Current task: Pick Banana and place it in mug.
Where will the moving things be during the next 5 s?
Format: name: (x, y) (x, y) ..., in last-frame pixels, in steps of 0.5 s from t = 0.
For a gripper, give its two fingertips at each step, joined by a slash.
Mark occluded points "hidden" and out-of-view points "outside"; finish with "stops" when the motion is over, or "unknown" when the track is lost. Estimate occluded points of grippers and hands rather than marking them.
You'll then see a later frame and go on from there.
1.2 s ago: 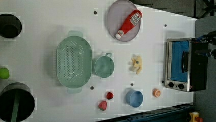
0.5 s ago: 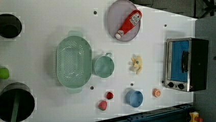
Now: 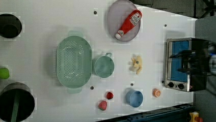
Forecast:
peeled toy banana: (137, 65) (137, 65) (137, 65) (136, 65) (139, 65) (158, 65) (177, 66) (173, 70) (152, 78) (121, 83) (108, 81)
black two-finger gripper: (169, 57)/(178, 70) (146, 66)/(155, 76) (140, 61)/(148, 71) (136, 62)/(143, 68) (136, 62)/(142, 66) (156, 61)/(162, 67) (176, 61)/(183, 67) (171, 65)/(179, 72) (148, 73)/(157, 80) (117, 78)/(125, 84) (106, 76)/(113, 82)

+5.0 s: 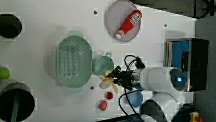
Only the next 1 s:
peeled toy banana: (108, 81) (106, 81) (97, 95)
black two-finger gripper: (106, 76)/(113, 82) (103, 73)/(114, 83) (126, 65)/(135, 79)

